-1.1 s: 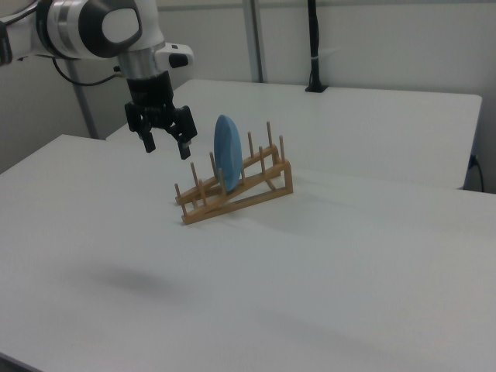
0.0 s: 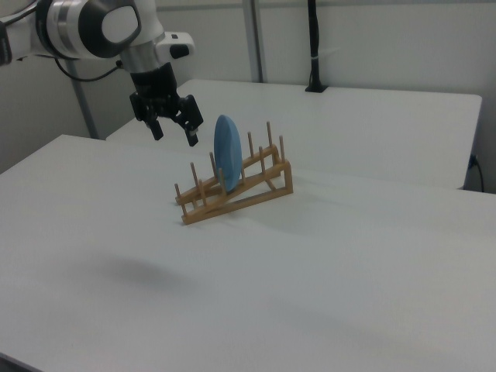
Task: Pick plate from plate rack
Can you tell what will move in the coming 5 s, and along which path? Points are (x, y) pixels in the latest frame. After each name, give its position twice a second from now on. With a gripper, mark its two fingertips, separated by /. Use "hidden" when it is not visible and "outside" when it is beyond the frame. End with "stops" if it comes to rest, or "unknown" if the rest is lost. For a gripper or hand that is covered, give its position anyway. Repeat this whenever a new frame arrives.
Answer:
blue plate: (228, 153) (228, 153) (228, 153) (228, 153) (229, 146) (230, 135) (214, 135) (198, 135) (167, 180) (140, 228) (131, 264)
gripper: (192, 144)/(160, 138) (222, 124)/(193, 122) (234, 129)/(214, 131) (241, 137)/(227, 140) (238, 139)/(236, 139) (241, 129)/(239, 129) (241, 107)/(240, 108) (215, 130)/(213, 130) (193, 166)/(191, 166) (174, 212)/(171, 212) (169, 248)/(167, 249)

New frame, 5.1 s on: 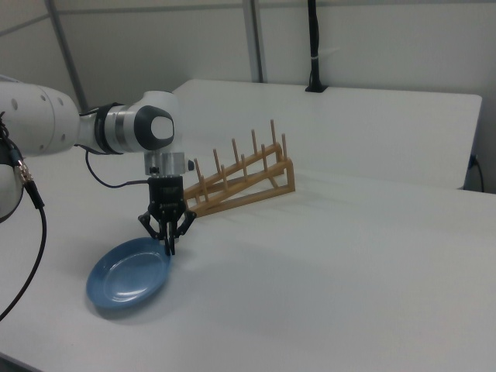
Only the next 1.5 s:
gripper: (170, 254)/(167, 254) (180, 251)/(161, 253) (194, 207)/(156, 211) (185, 162)/(152, 161)

